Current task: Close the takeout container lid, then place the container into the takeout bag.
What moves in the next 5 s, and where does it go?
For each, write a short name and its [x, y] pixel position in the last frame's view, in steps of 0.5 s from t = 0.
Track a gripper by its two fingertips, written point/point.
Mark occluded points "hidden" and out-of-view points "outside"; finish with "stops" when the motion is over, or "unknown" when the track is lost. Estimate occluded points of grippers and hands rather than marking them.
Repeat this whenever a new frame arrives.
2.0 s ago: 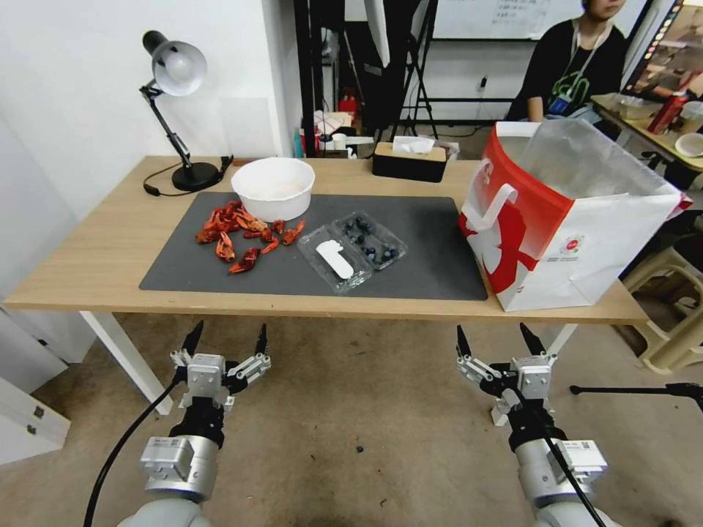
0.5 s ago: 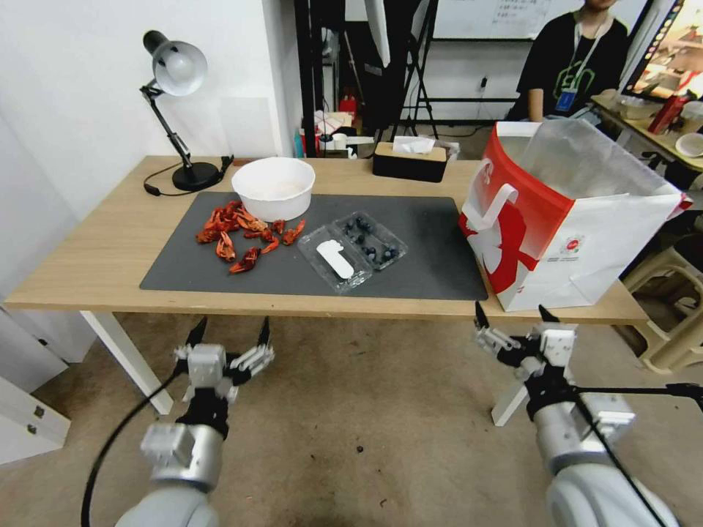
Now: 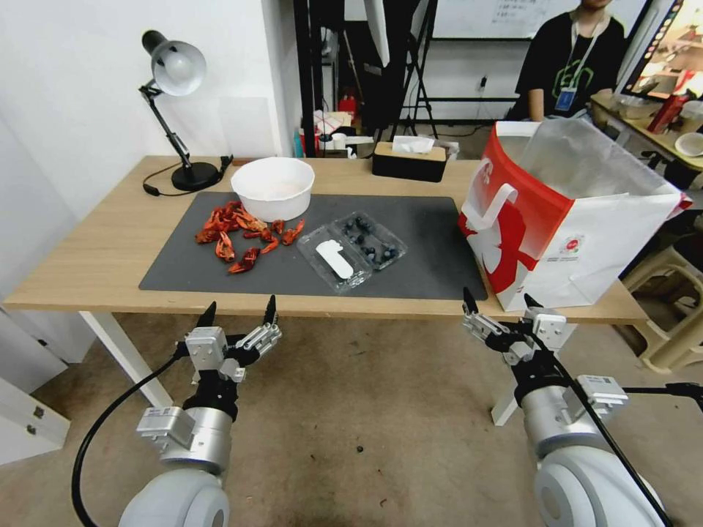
clear plastic takeout container with blueberries: [351, 251] [351, 251] [351, 251] [351, 251] [351, 251] [353, 251] [358, 251] [368, 245] stops
robot's left gripper: [218, 304]/[274, 298] [214, 304]/[270, 298] [206, 305]/[263, 298] stops
robot's right gripper: [525, 295]/[466, 289] [477, 274]/[427, 270] [451, 252]/[407, 247] [438, 248]/[396, 241] [435, 254]/[394, 248] [440, 255]/[399, 249] [443, 262]/[401, 257] [443, 270]/[400, 265] [438, 260]/[396, 253] [458, 226]/[409, 226] [519, 270]/[452, 275]

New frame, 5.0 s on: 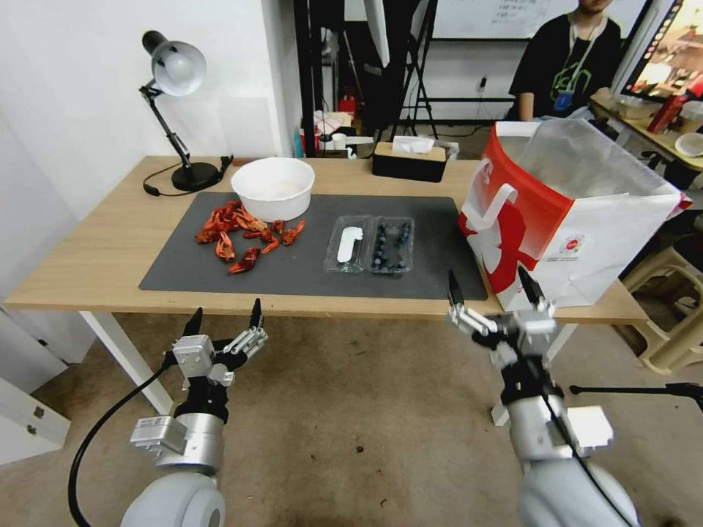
clear plastic takeout container with blueberries: [370, 244] [370, 244] [370, 244] [370, 244] [370, 244] [370, 244] [370, 244] [372, 242] [374, 238] [380, 237] [388, 236]
robot's left gripper: [204, 310]/[259, 301] [205, 310]/[260, 303] [238, 301]/[284, 292] [298, 301]/[321, 272] [342, 293]/[356, 257] [363, 278]/[376, 240] [359, 278]/[371, 240] [356, 272]/[369, 236] [352, 258]/[373, 229] [345, 238]/[373, 216] [361, 226]/[386, 201]
robot's right gripper: [519, 270]/[452, 275] [505, 322]/[441, 322] [504, 323]/[442, 323] [497, 323]/[437, 324] [502, 331]/[444, 330] [515, 329]/[455, 327] [516, 325]/[456, 322] [518, 324]/[458, 322] stops

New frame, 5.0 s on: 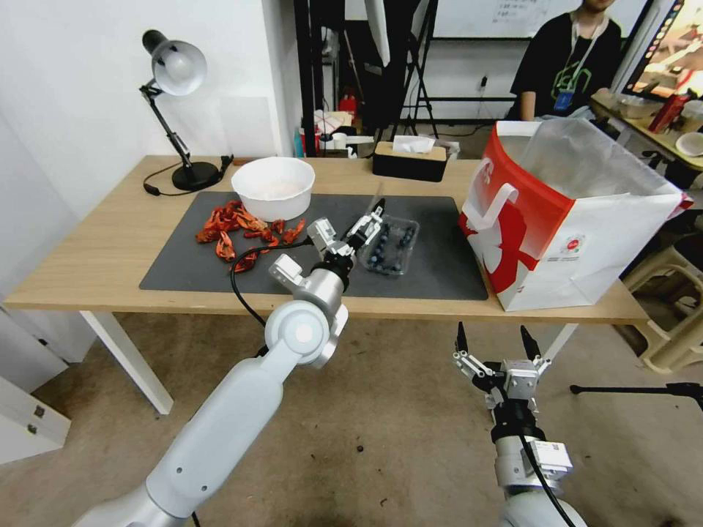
robot's left gripper: [361, 226]/[386, 201] [377, 233]/[399, 201] [389, 239]/[404, 212] [395, 237]/[399, 231] [397, 245]/[397, 245] [399, 249]/[399, 249] [394, 249]/[394, 249] [392, 250]/[392, 250] [394, 251]/[394, 251] [391, 251]/[391, 251] [388, 248]/[388, 248]
robot's right gripper: [521, 327]/[461, 324] [523, 328]/[463, 325] [523, 327]/[463, 324] [518, 315]/[461, 310] [510, 294]/[461, 281] [488, 270]/[450, 251] [449, 260]/[418, 238] [431, 255]/[401, 232] [415, 254]/[392, 236] [400, 248]/[392, 243] [400, 247]/[400, 247]

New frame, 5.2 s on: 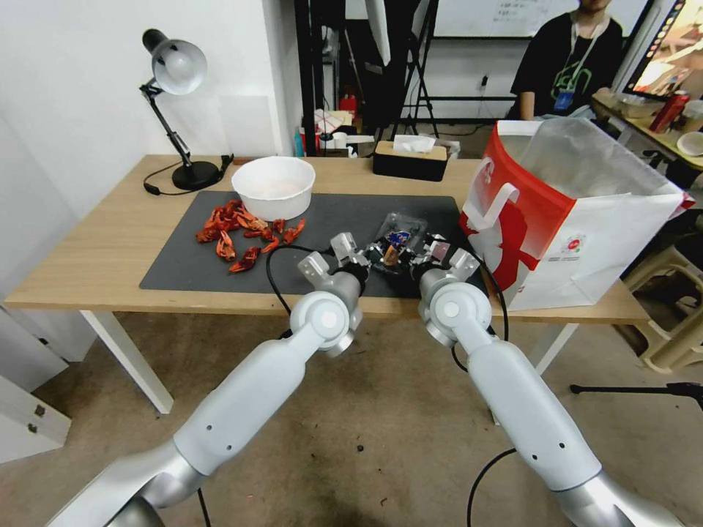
clear plastic takeout container with blueberries: [397, 244] [397, 244] [400, 244] [410, 245] [411, 243] [411, 228] [450, 163] [582, 89] [593, 125] hidden hidden
robot's left gripper: [384, 242]/[384, 242] [338, 231]/[353, 229] [270, 239]/[312, 244] [241, 270]/[289, 275] [226, 286]/[274, 290] [217, 293]/[266, 297] stops
robot's right gripper: [401, 247]/[401, 247] [402, 247]/[402, 247] [403, 248]/[403, 248] [416, 251]/[416, 251] [419, 250]/[418, 250] [416, 231]/[416, 231] [432, 166]/[432, 166] [601, 83]/[601, 83] [606, 148]/[596, 142] [619, 138]/[586, 116] [559, 128]/[510, 118]

